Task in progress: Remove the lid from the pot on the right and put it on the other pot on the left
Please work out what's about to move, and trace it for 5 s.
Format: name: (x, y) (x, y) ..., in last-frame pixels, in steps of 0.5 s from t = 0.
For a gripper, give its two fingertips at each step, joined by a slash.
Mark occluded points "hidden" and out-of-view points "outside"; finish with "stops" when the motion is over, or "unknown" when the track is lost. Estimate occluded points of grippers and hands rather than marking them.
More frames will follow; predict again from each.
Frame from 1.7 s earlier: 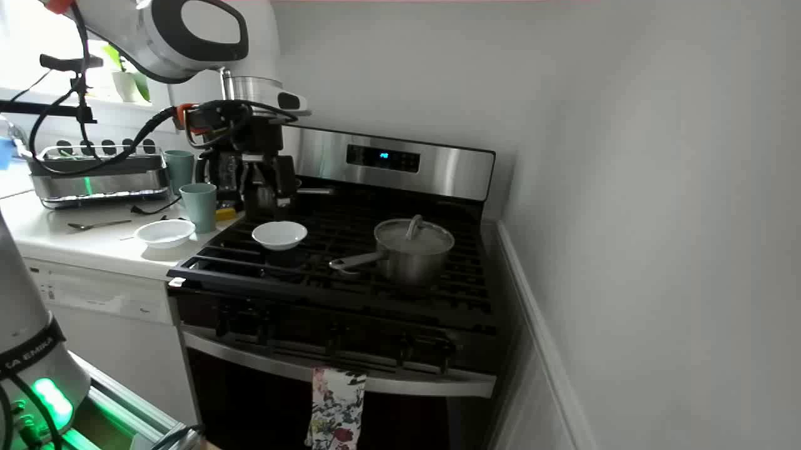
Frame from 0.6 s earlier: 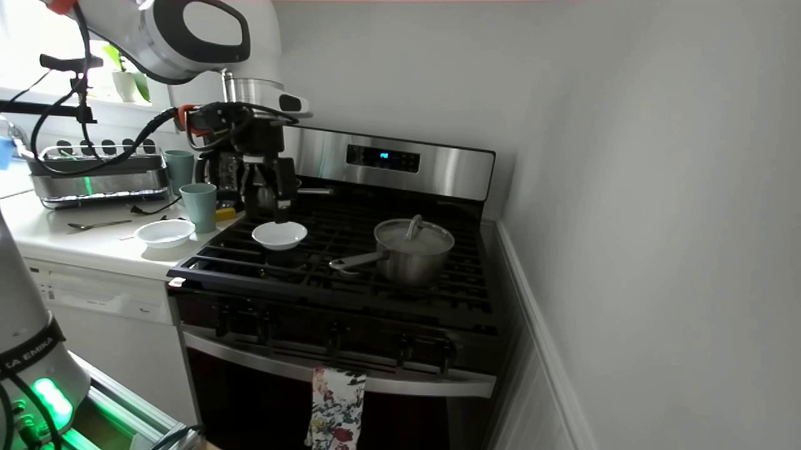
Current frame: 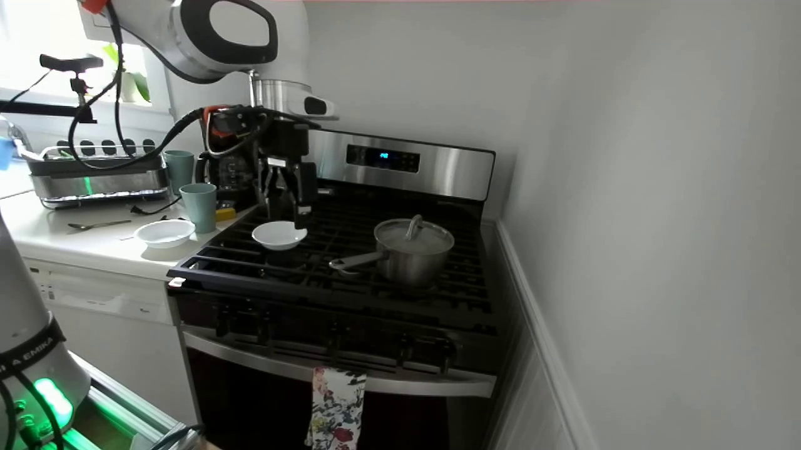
glass pot lid with metal handle: (414, 234) (414, 234) (414, 234) (414, 234) (414, 234) (414, 234) (414, 234) (414, 234) (416, 234) (419, 227) (406, 194)
gripper: (303, 228)/(279, 220) (313, 228)/(288, 220) (347, 227)/(328, 215) (402, 216)/(383, 203) (409, 220)/(390, 208) (432, 212)/(406, 203) (429, 215)/(403, 206) (424, 228)/(409, 223) (420, 229)/(417, 228) (422, 227)/(420, 226) (417, 190)/(414, 189)

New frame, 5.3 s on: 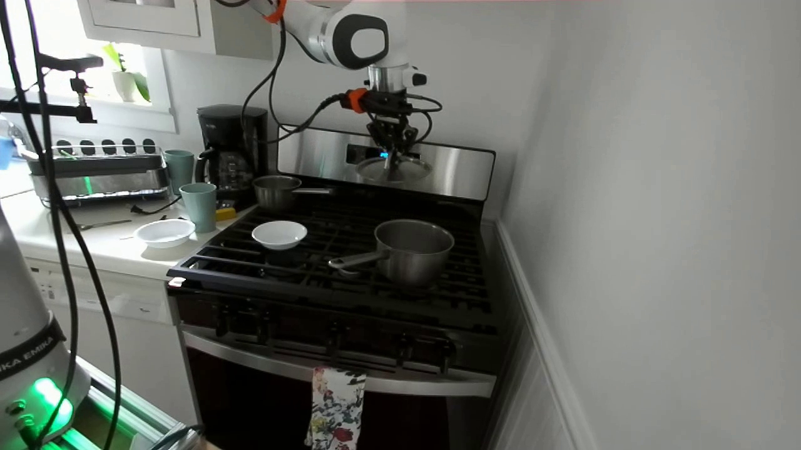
glass pot lid with metal handle: (393, 169) (374, 159) (355, 146) (334, 128) (329, 126) (306, 130) (297, 141) (290, 152) (281, 160) (275, 171) (278, 176)
gripper: (396, 163)/(393, 163) (364, 149)/(361, 148) (367, 144)/(364, 144) (338, 123)/(335, 123) (332, 123)/(329, 123) (308, 127)/(305, 126) (290, 138)/(288, 137) (293, 150)/(290, 149) (283, 156)/(281, 156) (277, 168)/(274, 167) (283, 172)/(281, 172)

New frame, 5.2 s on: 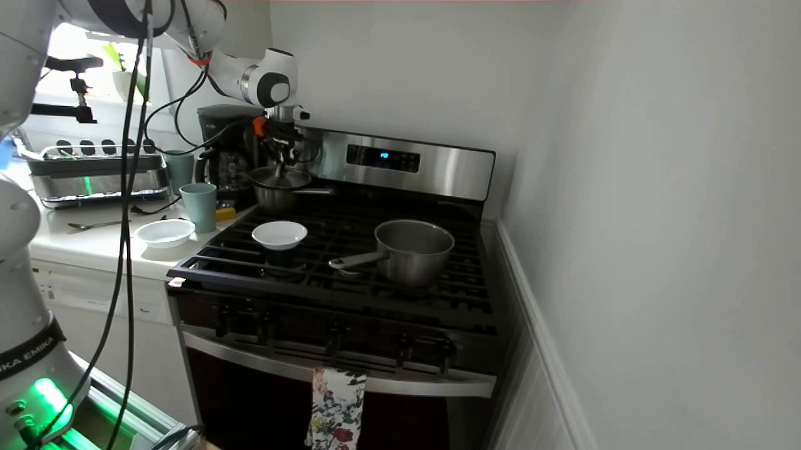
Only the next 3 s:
gripper: (284, 173)/(281, 172) (281, 175)/(279, 174) (282, 175)/(278, 174) (288, 174)/(273, 171) (302, 157)/(276, 150) (299, 138)/(271, 132) (291, 133)/(260, 125)

